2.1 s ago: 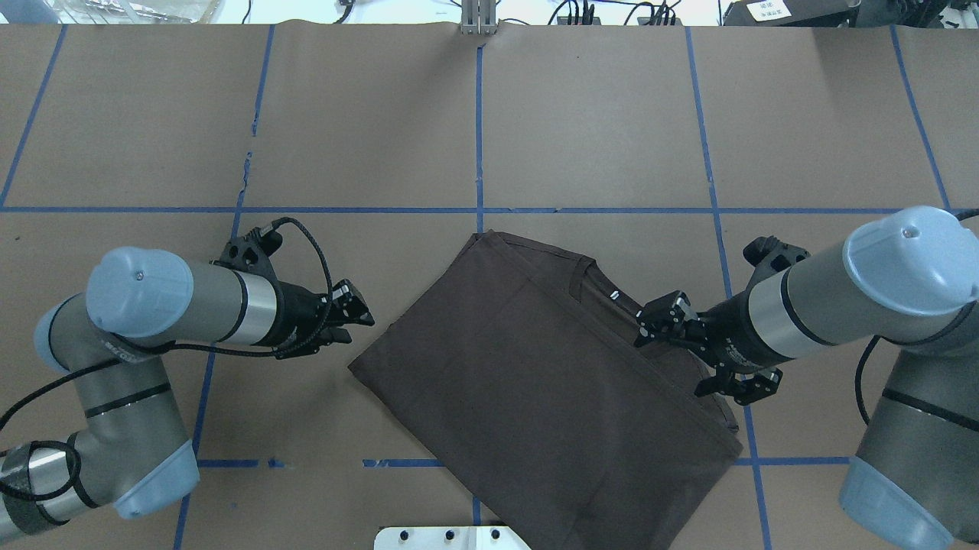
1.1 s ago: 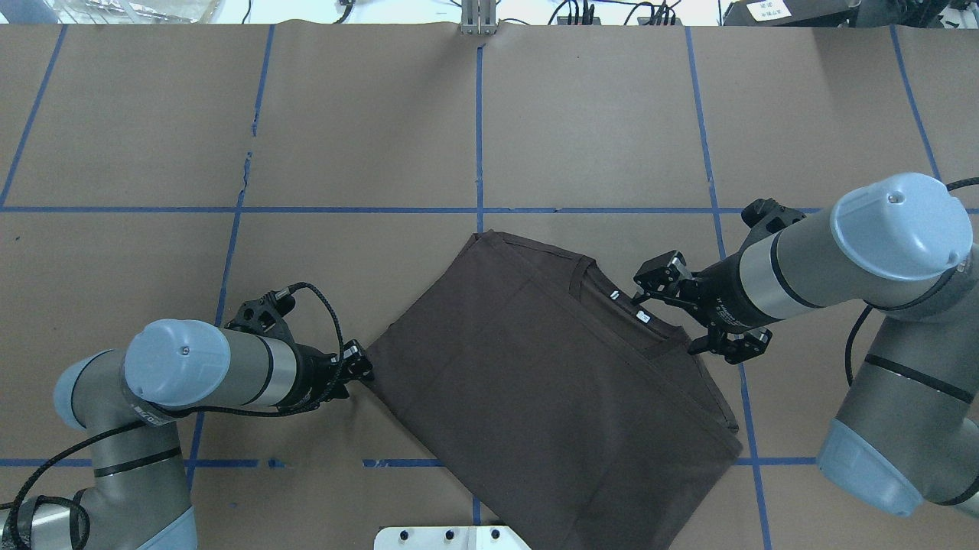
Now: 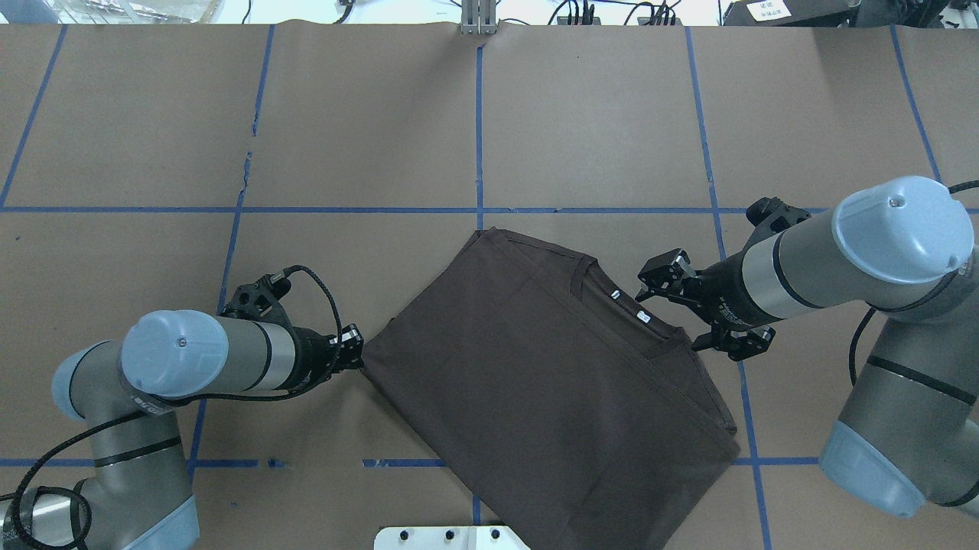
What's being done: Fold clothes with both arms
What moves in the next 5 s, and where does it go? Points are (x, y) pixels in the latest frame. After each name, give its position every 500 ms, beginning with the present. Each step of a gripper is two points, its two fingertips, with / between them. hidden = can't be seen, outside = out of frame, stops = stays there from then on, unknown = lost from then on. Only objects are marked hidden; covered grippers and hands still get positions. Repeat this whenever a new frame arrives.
dark brown T-shirt: (549, 391) (510, 358) (470, 286) (458, 268) stops
robot's left gripper: (360, 361)/(361, 360) (344, 264)/(345, 264) (369, 129)/(369, 128) (361, 131)/(381, 118) (352, 144)/(372, 130) (352, 145)/(373, 131) (353, 146)/(373, 132) (353, 146)/(374, 132) (354, 146)/(374, 132) (366, 227)/(386, 211) (340, 365)/(362, 349)
robot's right gripper: (642, 299)/(693, 343) (636, 295)/(687, 339) (613, 286)/(663, 329) (544, 326)/(590, 366) (525, 351)/(560, 383) (532, 362)/(566, 392) (533, 372)/(565, 399) (547, 384)/(555, 391) (548, 387)/(549, 388) stops

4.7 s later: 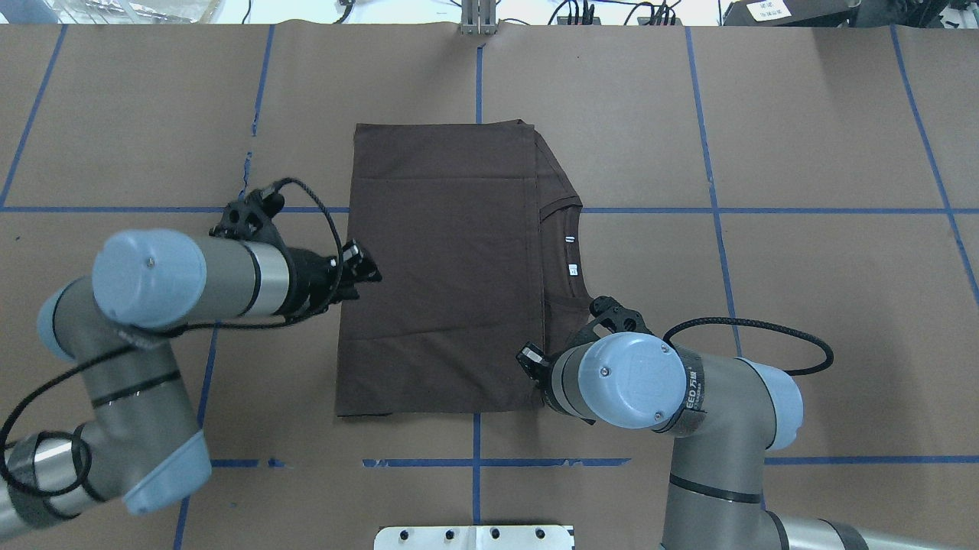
dark brown T-shirt: (457, 270) (457, 270) (457, 270) (457, 270) (459, 277) (469, 303) (474, 277) (471, 255) (465, 244) (463, 235) (463, 235)
robot's left gripper: (359, 290)/(380, 273) (338, 384)/(360, 368) (332, 397)/(355, 381) (337, 410)/(354, 398) (353, 411)/(353, 411) (363, 427)/(364, 426) (376, 337)/(377, 337) (361, 235)/(362, 234) (358, 199)/(359, 198) (318, 137)/(342, 121) (240, 147)/(287, 132)
robot's right gripper: (544, 385)/(546, 386) (546, 385)/(547, 387) (546, 385)/(547, 387) (545, 385)/(546, 386) (543, 384)/(544, 385) (561, 399)/(563, 400) (565, 309)/(567, 310) (543, 213)/(544, 215) (516, 176)/(517, 177) (538, 101)/(558, 122) (637, 48)/(682, 80)

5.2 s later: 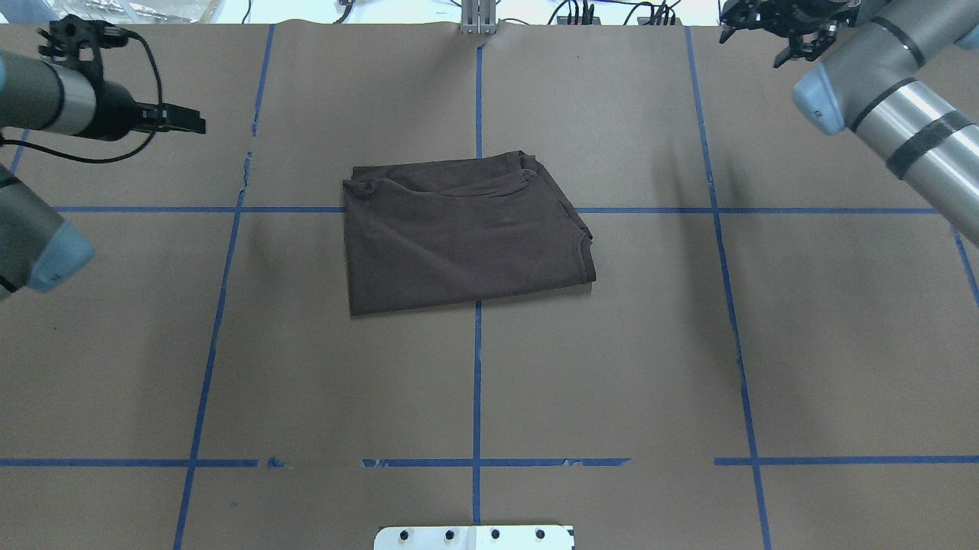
robot's left gripper: (154, 126)/(205, 128) outside outside outside outside outside outside outside stops
robot's right gripper: (725, 40)/(775, 61) (896, 33)/(958, 40) (940, 124)/outside (950, 151)/outside (955, 160)/outside (953, 160)/outside (952, 159)/outside (962, 171)/outside (965, 174)/outside (959, 170)/outside (950, 162)/outside

